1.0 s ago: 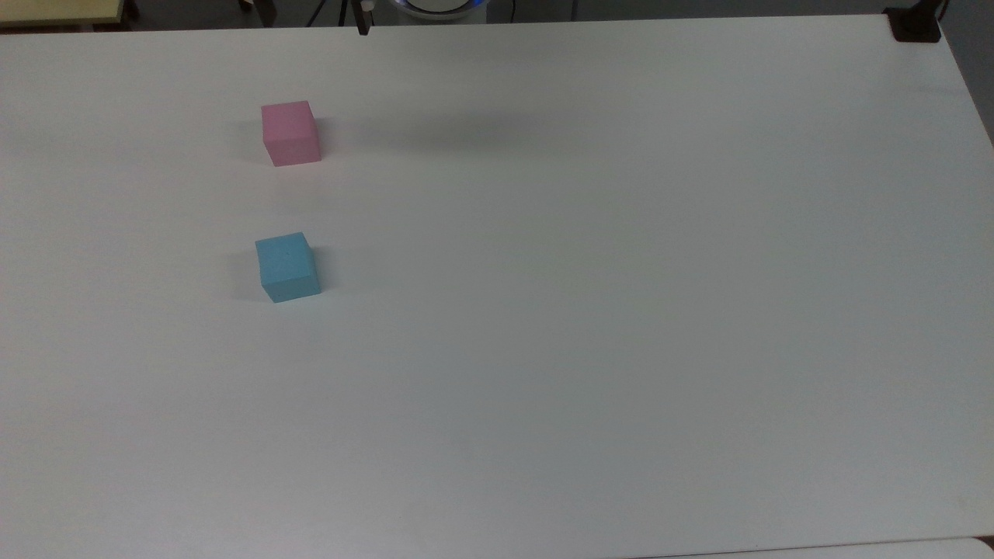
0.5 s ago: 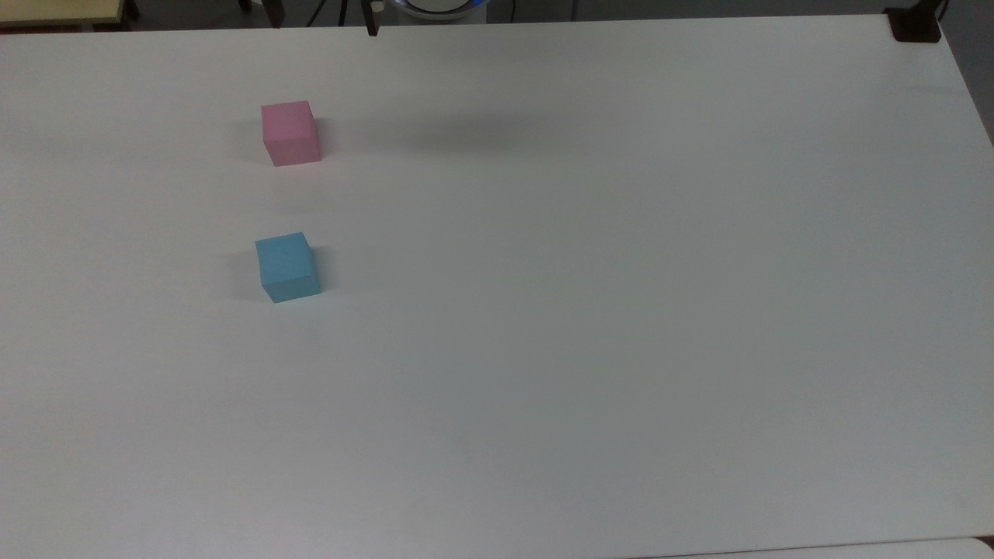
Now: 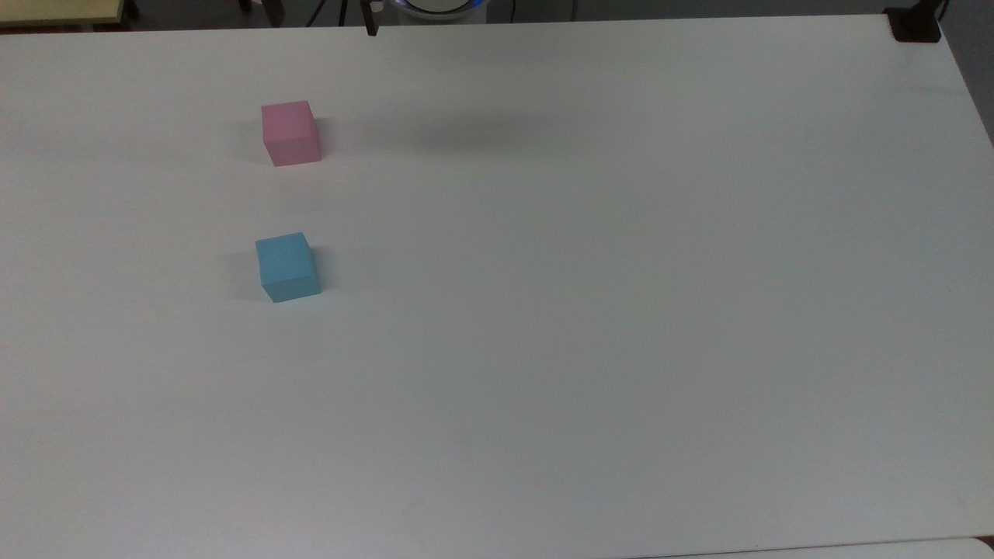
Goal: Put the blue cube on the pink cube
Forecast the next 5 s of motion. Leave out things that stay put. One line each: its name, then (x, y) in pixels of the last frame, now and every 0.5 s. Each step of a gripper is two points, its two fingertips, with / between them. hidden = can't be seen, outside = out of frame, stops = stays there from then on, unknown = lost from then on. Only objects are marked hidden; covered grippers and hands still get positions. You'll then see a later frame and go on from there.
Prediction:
blue cube: (289, 267) (289, 267) (289, 267) (289, 267) (288, 265) (265, 225) (260, 117) (277, 88) (280, 99) (283, 109) (283, 109)
gripper: (280, 21)/(366, 27) (238, 56)/(325, 51) (216, 182)/(296, 176) (236, 234)/(309, 232) (245, 258)/(310, 262) (240, 222)/(289, 229) (205, 66)/(258, 66) (249, 88)/(296, 87) (252, 99)/(299, 99) (245, 109)/(306, 108) (226, 86)/(296, 86)

